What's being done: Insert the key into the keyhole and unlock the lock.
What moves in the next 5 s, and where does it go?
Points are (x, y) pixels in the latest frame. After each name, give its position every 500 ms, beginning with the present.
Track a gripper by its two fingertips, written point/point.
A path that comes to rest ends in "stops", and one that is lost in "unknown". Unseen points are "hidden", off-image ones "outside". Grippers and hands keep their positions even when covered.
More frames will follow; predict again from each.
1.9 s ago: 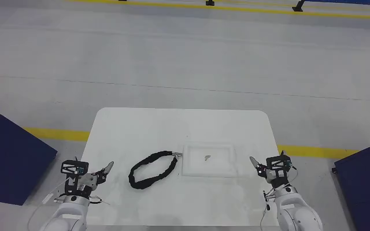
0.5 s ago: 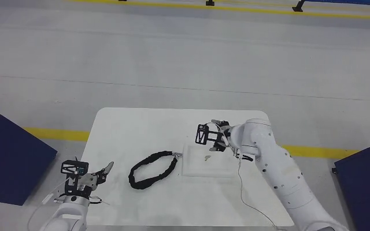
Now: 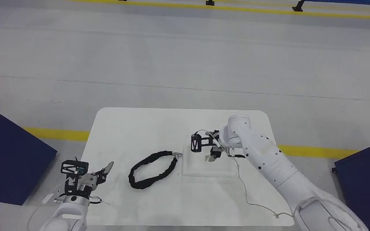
small silver key: (208, 158) (208, 158) (208, 158) (207, 158) (207, 151) (216, 152) (226, 156) (237, 160) stops
robot's left gripper: (77, 157)/(115, 162) (77, 157)/(115, 162) (77, 157)/(115, 162) (77, 157)/(115, 162) (77, 157)/(115, 162) (77, 157)/(115, 162) (77, 157)/(115, 162) (77, 157)/(115, 162) (77, 153)/(115, 159) (108, 123)/(139, 147) (144, 126)/(156, 157)
robot's right gripper: (210, 163)/(209, 133) (210, 166)/(209, 145) (208, 166)/(208, 153) (207, 160)/(207, 160) (206, 151)/(206, 151) (215, 146)/(215, 146) (230, 157)/(230, 157) (243, 160)/(243, 160) stops

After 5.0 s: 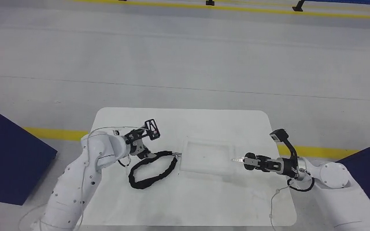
black sleeved chain lock: (154, 169) (154, 169) (154, 169) (154, 169) (154, 169) (155, 171) (154, 163) (153, 150) (156, 148) (162, 154) (171, 168)
robot's left gripper: (144, 126)/(156, 157) (151, 135)/(159, 163) (155, 145)/(161, 169) (155, 148)/(161, 166) (157, 151)/(161, 165) (160, 158)/(160, 160) (157, 145)/(157, 146) (153, 129)/(154, 130) (145, 127)/(145, 127) (166, 144)/(167, 145) (169, 149)/(169, 149)

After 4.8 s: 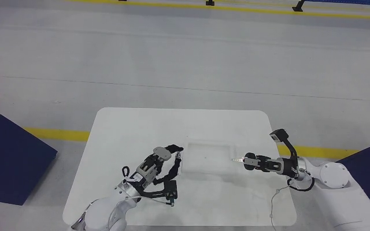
black sleeved chain lock: (168, 164) (175, 173) (181, 182) (183, 185) (184, 186) (183, 181) (180, 179) (178, 178) (177, 175) (181, 171) (188, 171)
robot's left gripper: (169, 149)/(169, 149) (178, 156)/(178, 156) (185, 175)/(185, 175) (185, 175)/(185, 175) (178, 175)/(179, 175) (178, 167)/(179, 167) (173, 166)/(174, 167) (172, 163)/(173, 164) (168, 158)/(169, 159) (174, 155)/(175, 156) (182, 154)/(182, 155)

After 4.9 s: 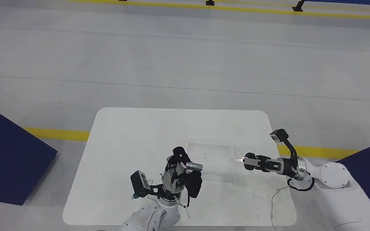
small silver key: (239, 161) (232, 166) (225, 172) (220, 174) (218, 172) (217, 170) (213, 172) (211, 172) (210, 171) stops
robot's right gripper: (243, 160)/(242, 160) (237, 166)/(237, 166) (229, 174)/(229, 174) (224, 175)/(224, 175) (221, 172)/(221, 172) (220, 169)/(220, 169) (216, 173)/(216, 173) (215, 172)/(215, 172) (213, 171)/(213, 171) (211, 171)/(211, 171) (210, 172)/(210, 172)

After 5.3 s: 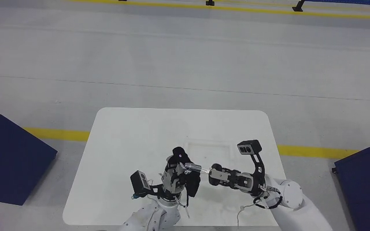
robot's right gripper: (209, 172)/(209, 172) (207, 174)/(207, 173) (205, 176)/(205, 176) (203, 177)/(203, 177) (203, 174)/(203, 174) (203, 174)/(203, 174) (204, 173)/(203, 173) (215, 173)/(203, 171) (218, 174)/(215, 173) stops

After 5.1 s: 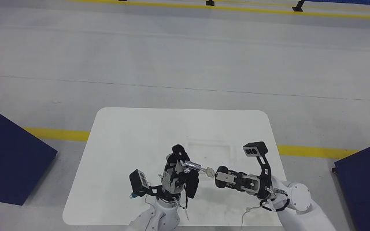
robot's left gripper: (181, 152)/(182, 152) (181, 151)/(181, 152) (181, 151)/(182, 152) (181, 151)/(182, 152) (182, 151)/(182, 152) (183, 152)/(184, 153) (184, 153)/(185, 154) (184, 153)/(185, 154) (189, 155)/(189, 156) (190, 158)/(191, 159) (191, 158)/(192, 159)
robot's right gripper: (215, 174)/(215, 174) (213, 173)/(213, 173) (216, 172)/(216, 172) (212, 171)/(212, 171) (212, 173)/(212, 173) (212, 173)/(212, 173) (211, 173)/(211, 173) (211, 171)/(211, 170) (208, 170)/(208, 170) (209, 167)/(209, 167) (211, 169)/(211, 169)

